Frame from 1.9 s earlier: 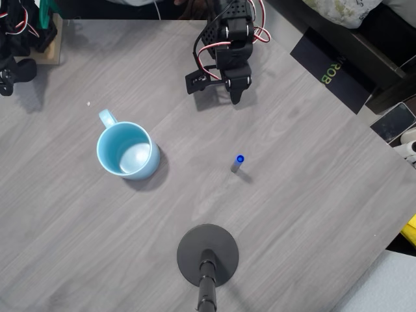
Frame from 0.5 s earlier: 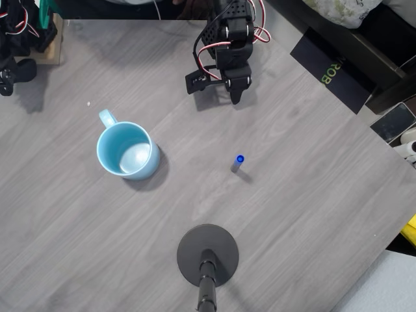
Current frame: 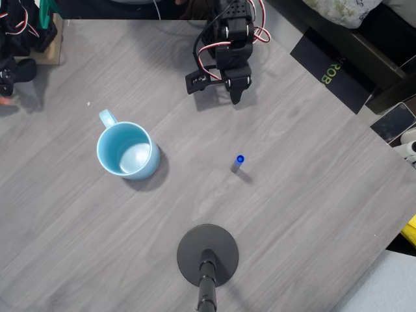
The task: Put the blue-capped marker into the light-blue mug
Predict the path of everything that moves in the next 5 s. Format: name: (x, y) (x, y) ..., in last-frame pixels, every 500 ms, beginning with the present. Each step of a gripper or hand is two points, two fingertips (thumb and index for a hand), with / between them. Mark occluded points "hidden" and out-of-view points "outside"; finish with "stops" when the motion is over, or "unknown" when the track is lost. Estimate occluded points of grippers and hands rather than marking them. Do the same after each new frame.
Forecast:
blue-capped marker: (237, 164) (237, 164) (237, 164) (237, 164) (237, 164) (237, 164) (237, 164) (237, 164) (231, 161) (191, 154) (153, 135)
human hand on the right: (177, 3)/(179, 19) (178, 4)/(182, 19) (178, 6)/(185, 19) (179, 7)/(187, 19) (180, 8)/(189, 19) (180, 9)/(191, 19) (182, 9)/(192, 19) (183, 9)/(193, 19) (182, 9)/(193, 19) (180, 6)/(193, 18) (180, 4)/(191, 18)
gripper: (234, 104)/(234, 104) (240, 103)/(240, 103) (226, 109)/(226, 109) (218, 128)/(237, 130) (224, 135)/(248, 137) (233, 162)/(256, 162) (231, 169)/(252, 169) (235, 171)/(248, 171) (234, 171)/(237, 171) (186, 165)/(190, 166) (143, 140)/(147, 142)

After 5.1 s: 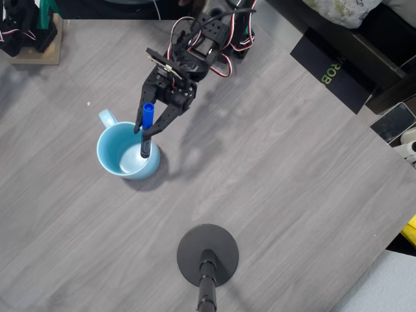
blue-capped marker: (146, 130) (129, 124) (134, 137) (140, 150) (143, 157) stops
human hand on the left: outside outside outside outside outside outside (20, 83)/(5, 105) (25, 78)/(14, 100) (29, 69)/(20, 91) (23, 62)/(21, 85) (21, 62)/(21, 84)
human hand on the right: (180, 4)/(191, 18) (179, 3)/(191, 16) outside outside outside (181, 4)/(192, 18) (181, 4)/(191, 18) (181, 3)/(187, 19) (180, 2)/(184, 19) stops
gripper: (137, 135)/(141, 137) (116, 127)/(119, 129) (110, 129)/(118, 135) (120, 128)/(133, 137) (172, 127)/(172, 127) (206, 128)/(206, 128) (224, 125)/(224, 125) (227, 122)/(227, 122) (231, 110)/(231, 110) (225, 105)/(225, 105) (223, 104)/(223, 104)

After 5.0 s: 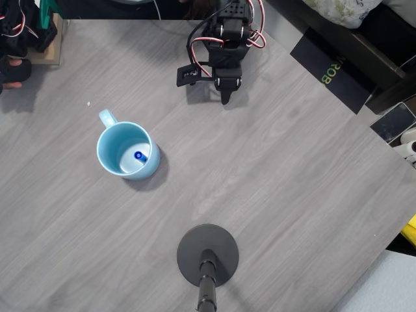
human hand on the right: (180, 1)/(183, 18) outside (348, 67)/(371, 83) (357, 82)/(378, 91) (368, 100)/(387, 101) outside outside outside outside outside outside

